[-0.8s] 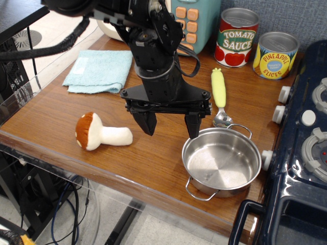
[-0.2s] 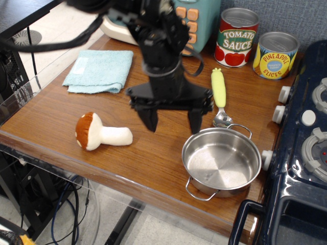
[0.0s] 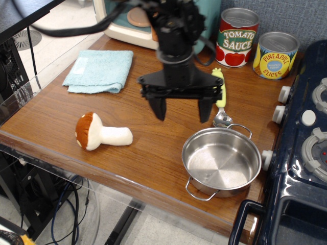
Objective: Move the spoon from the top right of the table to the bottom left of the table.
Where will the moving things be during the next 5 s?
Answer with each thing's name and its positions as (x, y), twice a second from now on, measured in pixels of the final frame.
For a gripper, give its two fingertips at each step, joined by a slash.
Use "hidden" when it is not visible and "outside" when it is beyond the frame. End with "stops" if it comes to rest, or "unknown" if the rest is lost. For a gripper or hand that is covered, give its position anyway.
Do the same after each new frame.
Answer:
spoon with yellow-green handle: (220, 99) (220, 99) (220, 99) (221, 99) (220, 100) (203, 90) (157, 80) (109, 86) (75, 94) (62, 100) (64, 105)
black robot gripper: (161, 120)/(204, 122) (182, 105)/(222, 106) (198, 97)/(232, 97) (206, 99)/(230, 99) (211, 101)/(228, 101) (191, 90)/(209, 88) (141, 81)/(160, 73) (94, 91)/(108, 80) (64, 103)/(73, 92) (56, 112)/(62, 99) (61, 120)/(66, 104)

